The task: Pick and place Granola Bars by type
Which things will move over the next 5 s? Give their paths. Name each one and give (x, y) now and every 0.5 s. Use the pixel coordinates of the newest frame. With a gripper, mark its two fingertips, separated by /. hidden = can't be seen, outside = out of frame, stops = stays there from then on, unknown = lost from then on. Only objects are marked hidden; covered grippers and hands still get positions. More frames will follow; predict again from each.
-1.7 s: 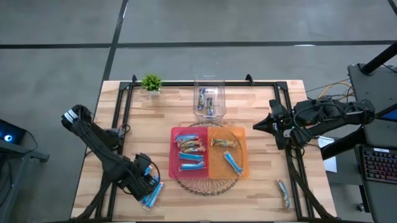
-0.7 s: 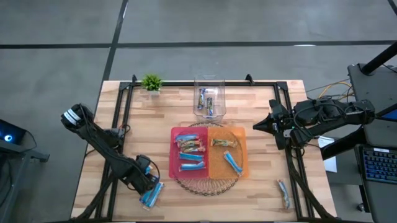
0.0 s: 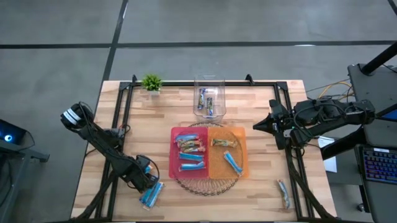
blue granola bar: (144, 175) (144, 176) (146, 175) (152, 171) stops
robot's left gripper: (139, 178)/(145, 181) (140, 179)/(143, 181) (140, 180)/(143, 182) (149, 171)/(152, 173) (164, 155)/(166, 157) (174, 138)/(176, 140) (167, 148)/(169, 152) (156, 159)/(160, 168) (152, 163)/(156, 172) (147, 166)/(151, 175) (145, 166)/(149, 175)

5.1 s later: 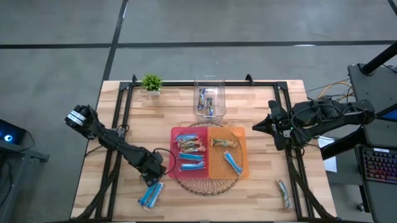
blue granola bar: (151, 172) (151, 172) (151, 173) (151, 173) (155, 172) (181, 158) (204, 148) (215, 148) (225, 150) stops
robot's left gripper: (146, 167)/(150, 176) (147, 169)/(151, 177) (148, 172)/(149, 175) (148, 173)/(149, 175) (150, 173)/(151, 174) (181, 158)/(182, 160) (204, 146)/(205, 148) (223, 149)/(223, 151) (231, 151)/(231, 153) (227, 153)/(228, 154) (227, 153)/(227, 154)

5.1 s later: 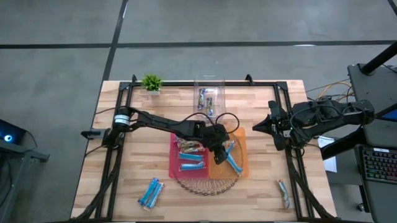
robot's left gripper: (227, 153)/(227, 154) (226, 153)/(227, 155) (225, 152)/(227, 156) (225, 155)/(226, 155) (215, 157)/(215, 157) (198, 166)/(198, 166) (189, 156)/(189, 156) (187, 154)/(187, 154) stops
robot's right gripper: (252, 129)/(252, 129) (252, 129)/(252, 129) (252, 129)/(252, 129) (252, 129)/(252, 129) (252, 129)/(252, 129) (252, 129)/(252, 129) (259, 153)/(259, 153) (270, 185)/(270, 185) (287, 192)/(287, 192) (283, 189)/(283, 189) (269, 195)/(269, 195)

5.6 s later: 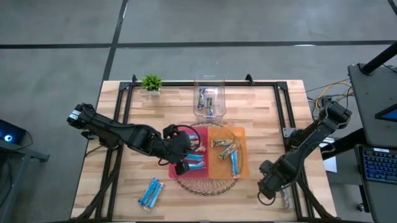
blue and silver granola bar: (283, 194) (283, 194) (283, 194) (283, 194) (283, 194) (284, 195) (283, 196) (275, 199) (255, 188) (245, 174) (234, 160)
robot's right gripper: (277, 188)/(278, 186) (275, 190)/(283, 184) (277, 189)/(285, 183) (277, 189)/(285, 184) (278, 192)/(286, 187) (279, 192)/(283, 189) (280, 192)/(281, 191) (270, 195)/(271, 194) (252, 182)/(253, 181) (238, 158)/(239, 157) (233, 148)/(233, 148)

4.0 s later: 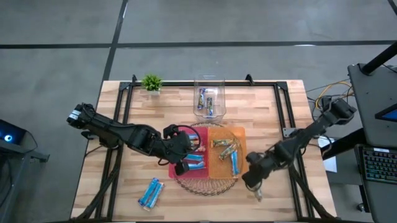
blue and silver granola bar: (255, 188) (245, 174) (234, 160) (233, 159) (231, 158) (229, 156) (227, 158) stops
robot's left gripper: (192, 150)/(192, 150) (192, 150)/(192, 150) (193, 150)/(193, 150) (193, 148)/(193, 148) (193, 148)/(193, 148) (193, 148)/(193, 148) (193, 148)/(193, 148) (191, 147)/(191, 147) (182, 139)/(182, 139) (160, 157)/(160, 157) (149, 171)/(149, 171)
robot's right gripper: (252, 182)/(253, 181) (238, 158)/(239, 157) (233, 148)/(233, 148) (225, 152)/(226, 152) (225, 153)/(225, 152) (226, 154)/(228, 153) (224, 157)/(229, 154) (229, 164)/(230, 161) (237, 152)/(237, 152) stops

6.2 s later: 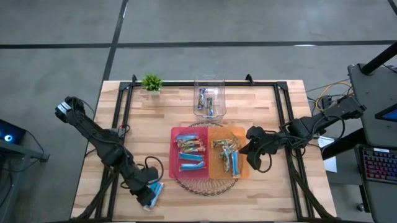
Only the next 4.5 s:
robot's left gripper: (148, 202)/(149, 205) (155, 200)/(157, 203) (158, 200)/(160, 202) (155, 203)/(157, 205) (151, 201)/(155, 207) (143, 203)/(148, 209) (146, 193)/(154, 198) (147, 187)/(155, 192) (145, 186)/(152, 191) (147, 189)/(154, 194)

